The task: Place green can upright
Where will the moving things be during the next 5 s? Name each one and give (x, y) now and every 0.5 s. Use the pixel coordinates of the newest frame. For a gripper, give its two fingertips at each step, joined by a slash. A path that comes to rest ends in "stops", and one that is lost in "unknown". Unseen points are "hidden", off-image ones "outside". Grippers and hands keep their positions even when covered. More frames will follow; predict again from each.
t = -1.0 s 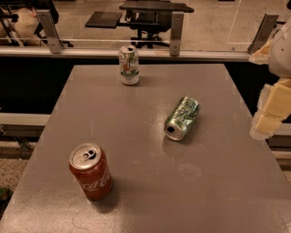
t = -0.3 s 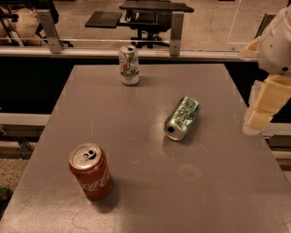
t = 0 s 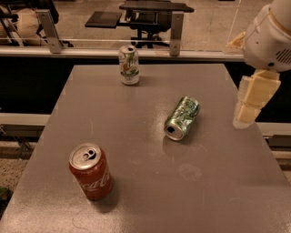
green soda can: (182, 118) (182, 118) (182, 118) (182, 118) (182, 118) (182, 118) (182, 118) (180, 115) (181, 106) (178, 94) (174, 86)
robot gripper: (224, 51)/(240, 125) (198, 57)/(229, 127) (173, 70)/(221, 133) (156, 88)/(215, 138) (145, 106)/(213, 140) (146, 111)/(209, 138) (146, 116)/(205, 137) (160, 119)/(192, 131) (163, 108)/(191, 124) (161, 87)/(180, 110) (160, 71)/(167, 99)

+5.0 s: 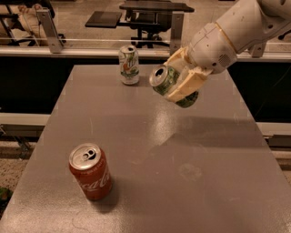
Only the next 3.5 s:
green soda can: (174, 86) (170, 89) (166, 95) (163, 101) (161, 106) (162, 109) (162, 113) (162, 115)
robot gripper: (160, 71)/(167, 99) (158, 74)/(160, 97) (157, 78)/(155, 101) (158, 84)/(154, 106) (158, 88)/(153, 111) (157, 86)/(157, 121) (157, 84)/(162, 131) (156, 82)/(165, 138)

